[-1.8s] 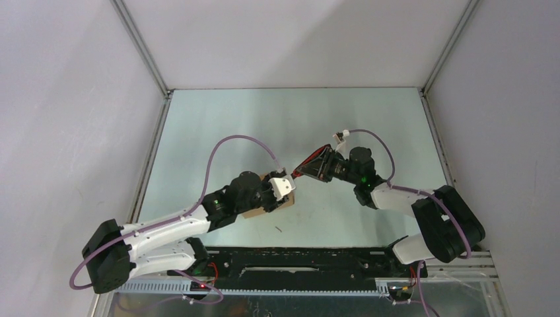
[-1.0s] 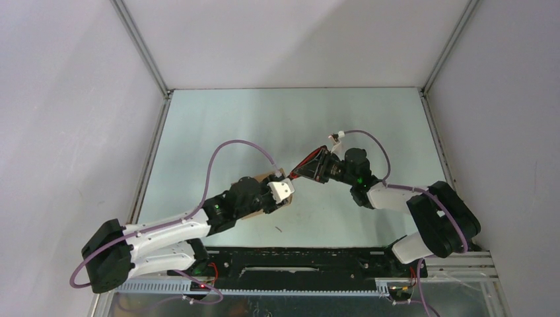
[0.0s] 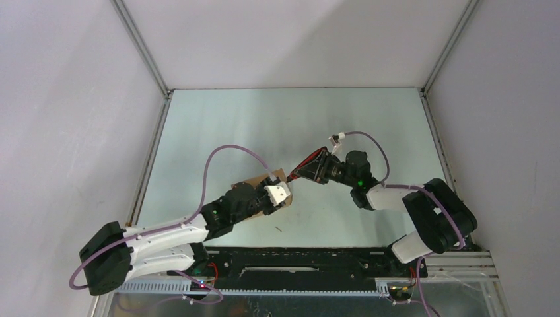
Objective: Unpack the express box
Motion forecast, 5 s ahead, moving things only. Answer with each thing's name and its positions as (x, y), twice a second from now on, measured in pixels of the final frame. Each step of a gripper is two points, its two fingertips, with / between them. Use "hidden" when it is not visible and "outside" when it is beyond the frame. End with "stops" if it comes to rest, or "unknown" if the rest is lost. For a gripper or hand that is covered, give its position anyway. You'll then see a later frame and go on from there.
red utility knife: (307, 164) (315, 166) (312, 171) (315, 176) (313, 181) (307, 184) (304, 187) stops
robot's left gripper: (279, 183)/(286, 194) (276, 182)/(280, 189) (272, 171)/(281, 181) (251, 179)/(272, 176) (252, 209)/(272, 192) (259, 213)/(274, 194) (262, 213)/(270, 199) (260, 214)/(266, 201) stops
robot's right gripper: (295, 172)/(296, 173) (303, 175)/(304, 176) (301, 182)/(302, 183) (302, 183)/(304, 184) (299, 187)/(301, 188) (292, 192)/(294, 193) (289, 194)/(292, 194) (286, 195)/(288, 195) (289, 193)/(291, 193) (288, 196)/(290, 196) (285, 195)/(287, 195)

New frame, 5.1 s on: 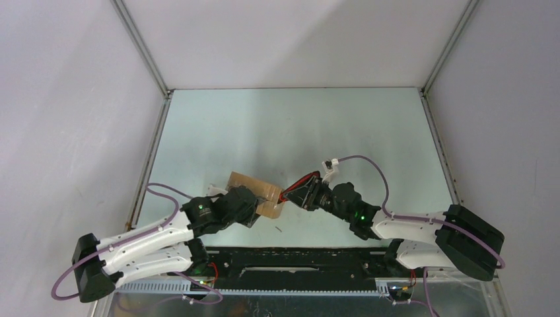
red utility knife: (299, 187) (303, 183) (300, 181) (297, 176) (293, 177) (292, 174) (292, 173) (291, 174) (291, 175) stops
robot's left gripper: (259, 211)/(263, 199) (262, 210)/(265, 198) (258, 203)/(261, 191) (256, 203)/(259, 191) (247, 209)/(254, 185) (237, 209)/(245, 188) (245, 207)/(253, 183) (251, 202)/(256, 190) stops
robot's right gripper: (285, 195)/(287, 195) (290, 191)/(292, 191) (285, 188)/(287, 189) (283, 184)/(285, 184) stops

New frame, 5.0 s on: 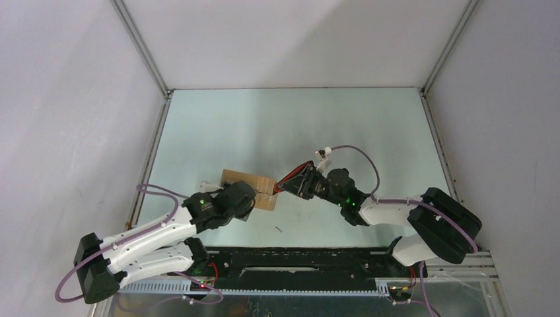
brown cardboard box: (248, 190) (250, 189) (250, 187) (250, 187) (238, 188) (250, 189) (257, 195) (259, 199) stops
red utility knife: (294, 177) (297, 178) (297, 178) (298, 176) (281, 164) (285, 158) (292, 157) stops
robot's left gripper: (252, 205)/(255, 192) (254, 203)/(258, 190) (253, 201)/(257, 189) (253, 201)/(257, 189) (245, 202)/(248, 190) (233, 188)/(249, 173) (253, 169)/(276, 185) (271, 180)/(280, 206) (274, 183)/(280, 204) (275, 190)/(279, 205) (276, 190)/(281, 207)
robot's right gripper: (280, 185)/(281, 186) (286, 183)/(288, 184) (281, 185)/(283, 185) (285, 182)/(287, 183) (272, 175)/(273, 175) (278, 170)/(280, 170) (286, 170)/(287, 169) stops

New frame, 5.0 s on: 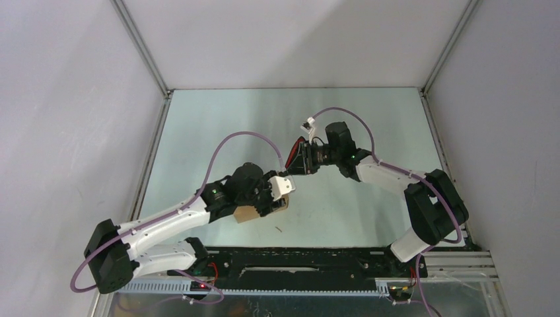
brown cardboard box: (260, 201) (261, 202) (263, 198) (261, 189) (263, 188) (265, 198) (264, 199) (265, 199) (266, 200) (265, 194) (263, 190)
red utility knife: (294, 157) (296, 156) (300, 159) (304, 158) (305, 159) (301, 162) (300, 162) (302, 162) (305, 163) (309, 161) (309, 158)
robot's left gripper: (276, 190)/(281, 207) (276, 190)/(281, 201) (277, 189)/(283, 199) (279, 187)/(279, 187) (272, 174)/(282, 189) (280, 191)/(285, 214) (280, 190)/(285, 212) (283, 193)/(286, 205) (283, 192)/(288, 204) (283, 185)/(290, 196) (281, 179)/(289, 189)
robot's right gripper: (285, 172)/(287, 171) (286, 172)/(288, 171) (292, 170)/(294, 170) (293, 167)/(295, 168) (294, 174)/(296, 174) (291, 179)/(293, 178) (290, 178)/(292, 177) (291, 177)/(292, 176) (295, 177)/(296, 177) (299, 170)/(301, 171) (296, 167)/(297, 168)

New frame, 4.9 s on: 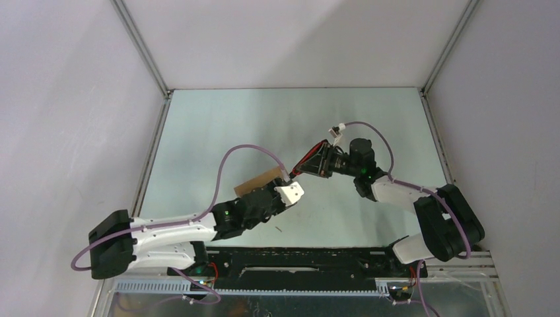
brown cardboard box: (263, 190) (264, 188) (263, 185) (259, 183) (257, 184) (260, 192) (266, 200) (270, 205) (270, 207) (265, 205) (264, 210)
red utility knife: (309, 158) (309, 157) (308, 155) (310, 159) (314, 169) (319, 173) (321, 176) hidden hidden hidden hidden
robot's left gripper: (282, 181)/(290, 192) (282, 178)/(290, 188) (280, 176)/(288, 186) (276, 174)/(285, 184) (259, 164)/(269, 171) (275, 187)/(281, 198) (281, 195)/(285, 207) (286, 202)/(288, 215) (287, 206)/(289, 219) (286, 199)/(289, 210) (281, 188)/(287, 201)
robot's right gripper: (297, 168)/(299, 169) (300, 166)/(301, 166) (296, 166)/(297, 166) (302, 171)/(303, 171) (309, 192)/(310, 193) (316, 187)/(317, 187) (318, 189)/(319, 190) (307, 192)/(318, 195) (291, 195)/(303, 194) (285, 193)/(294, 191) (284, 194)/(293, 192)

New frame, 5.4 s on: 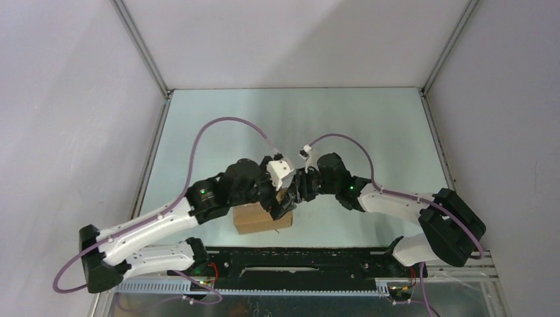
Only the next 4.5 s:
brown cardboard box: (262, 213) (262, 217) (262, 220) (264, 227) (265, 223) (264, 213) (259, 199) (258, 190) (263, 195) (271, 201)
red utility knife: hidden (325, 171) (325, 171) (325, 171) (325, 171) (325, 171) (324, 171) (322, 175) (321, 174) (318, 154)
robot's left gripper: (281, 181)/(296, 204) (277, 204)/(288, 223) (283, 209)/(292, 222) (286, 213)/(289, 216) (289, 218)/(289, 218) (288, 209)/(288, 209) (282, 195)/(282, 195) (280, 186)/(280, 186) (285, 195)/(285, 195) (294, 200)/(294, 200)
robot's right gripper: (282, 198)/(289, 195) (281, 199)/(286, 197) (281, 200)/(286, 197) (280, 203)/(285, 200) (290, 195)/(303, 191) (322, 170)/(340, 178) (323, 154)/(340, 164) (325, 163)/(329, 164) (327, 170)/(331, 172) (322, 144)/(326, 147)

